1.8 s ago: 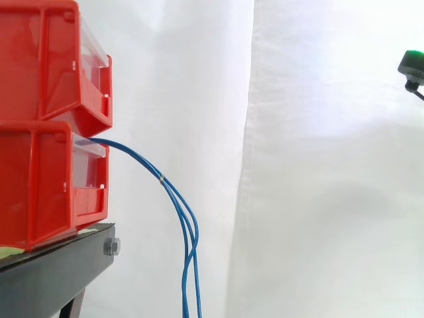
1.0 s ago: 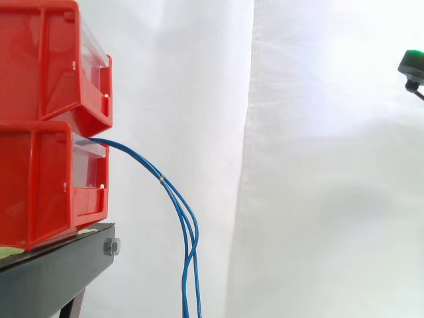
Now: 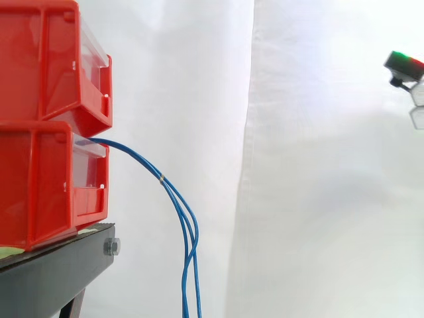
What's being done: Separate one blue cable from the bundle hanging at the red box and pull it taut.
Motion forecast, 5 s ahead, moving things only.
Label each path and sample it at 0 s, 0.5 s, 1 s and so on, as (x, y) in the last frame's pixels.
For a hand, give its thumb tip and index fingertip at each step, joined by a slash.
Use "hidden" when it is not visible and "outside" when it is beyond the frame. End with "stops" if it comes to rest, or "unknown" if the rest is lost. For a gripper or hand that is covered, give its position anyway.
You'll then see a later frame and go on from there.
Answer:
five-fingered robot hand: (423, 0)/(401, 46) (423, 0)/(357, 56) (397, 38)/(315, 123) (371, 54)/(289, 135) (347, 72)/(265, 149) (331, 102)/(250, 169) (308, 115)/(230, 177) (305, 114)/(229, 174) (302, 120)/(230, 177) (298, 134)/(226, 193) (264, 164)/(185, 227)

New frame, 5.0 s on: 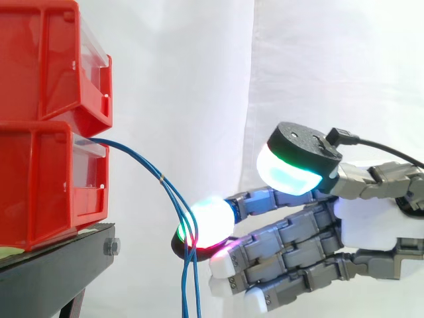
blue cable: (178, 203) (178, 203) (178, 203) (178, 203) (180, 201) (185, 198) (193, 195) (197, 194) (199, 193) (203, 190) (202, 189)
blue cable: (183, 200) (183, 200) (183, 200) (183, 200) (185, 199) (189, 196) (198, 193) (201, 192) (204, 190) (208, 186) (206, 186)
blue cable: (176, 206) (176, 206) (176, 206) (176, 206) (179, 204) (185, 201) (194, 198) (197, 196) (201, 195) (206, 193) (211, 192)
five-fingered robot hand: (264, 164)/(185, 227) (236, 192)/(149, 261) (220, 197)/(129, 270) (216, 170)/(128, 241) (206, 153)/(126, 219) (199, 147)/(129, 210) (191, 161)/(142, 204) (192, 157)/(148, 203) (190, 158)/(152, 202) (187, 153)/(150, 190) (185, 160)/(150, 186)

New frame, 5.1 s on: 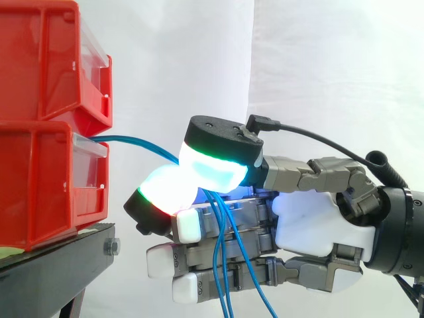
blue cable: (202, 189) (202, 189) (205, 188) (206, 188) (204, 190) (203, 191) (202, 192) (203, 193) (213, 184) (228, 173) (230, 172)
blue cable: (205, 187) (205, 187) (208, 186) (209, 187) (206, 189) (204, 190) (203, 191) (204, 192) (213, 184) (222, 170) (224, 168)
blue cable: (211, 192) (209, 192) (210, 191) (211, 190) (207, 193) (205, 194) (204, 195) (205, 196) (218, 188) (238, 178) (240, 177)
five-fingered robot hand: (185, 162)/(150, 186) (186, 160)/(152, 189) (192, 131)/(156, 190) (188, 147)/(159, 190) (195, 139)/(160, 196) (195, 139)/(161, 199) (193, 145)/(162, 202) (190, 161)/(164, 202) (185, 147)/(162, 182) (188, 130)/(168, 166) (190, 129)/(172, 167)

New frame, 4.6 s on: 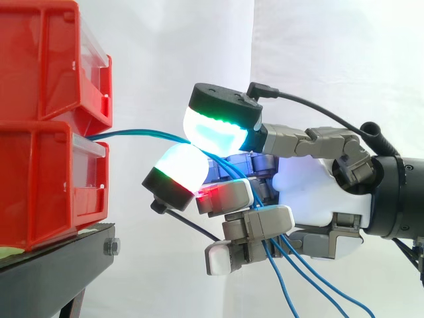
blue cable: (231, 170) (230, 172) (230, 174) (229, 176) (228, 174) (227, 171) (227, 170) (226, 173) (224, 178) (222, 181) (220, 184)
blue cable: (224, 167) (224, 168) (224, 170) (224, 172) (224, 170) (226, 167) (226, 167) (225, 170) (222, 176) (220, 179) (219, 182)
blue cable: (242, 176) (239, 177) (236, 178) (233, 180) (233, 179) (233, 175) (233, 175) (230, 177) (228, 181) (226, 184) (224, 187)
five-fingered robot hand: (189, 127)/(170, 163) (190, 130)/(173, 167) (190, 133)/(176, 172) (191, 136)/(179, 176) (198, 129)/(179, 176) (197, 114)/(186, 174) (196, 109)/(186, 173) (192, 124)/(187, 177) (190, 142)/(186, 184) (192, 145)/(185, 187) (193, 148)/(183, 190)

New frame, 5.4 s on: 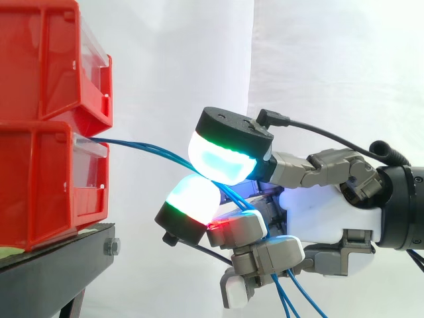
blue cable: (219, 186) (220, 184) (221, 183) (219, 185) (218, 186) (219, 183) (218, 183) (219, 182) (227, 177) (226, 178) (223, 178)
blue cable: (218, 185) (220, 182) (222, 180) (219, 184) (219, 184) (220, 181) (219, 183) (219, 182) (222, 174) stops
blue cable: (223, 189) (224, 187) (223, 186) (222, 188) (221, 189) (223, 186) (222, 186) (226, 188) (239, 193) (233, 197) (228, 202)
five-fingered robot hand: (195, 151)/(182, 193) (196, 154)/(182, 193) (197, 135)/(182, 192) (191, 146)/(179, 194) (195, 155)/(178, 195) (193, 138)/(180, 193) (191, 150)/(181, 193) (196, 157)/(186, 193) (216, 164)/(197, 191) (229, 170)/(200, 197) (225, 183)/(201, 197)

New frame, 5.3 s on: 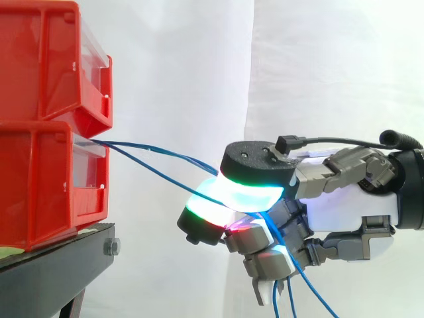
blue cable: (221, 178) (222, 176) (223, 176) (224, 179) (226, 181) (227, 182) (228, 181) (230, 181) (231, 181) (235, 181) (238, 181)
blue cable: (218, 175) (217, 172) (219, 172) (207, 183) (196, 194) (189, 200) (189, 200) (189, 200) (189, 201) (191, 201) (193, 201)
blue cable: (225, 205) (222, 199) (224, 194) (223, 193) (223, 192) (225, 190) (230, 187) (230, 187) (228, 189) (205, 201) (172, 217)
five-fingered robot hand: (223, 191)/(201, 197) (224, 158)/(200, 192) (208, 154)/(203, 193) (209, 158)/(203, 194) (210, 161)/(204, 194) (212, 159)/(206, 195) (215, 149)/(208, 197) (214, 152)/(209, 197) (212, 159)/(210, 195) (212, 161)/(210, 192) (213, 158)/(210, 189)

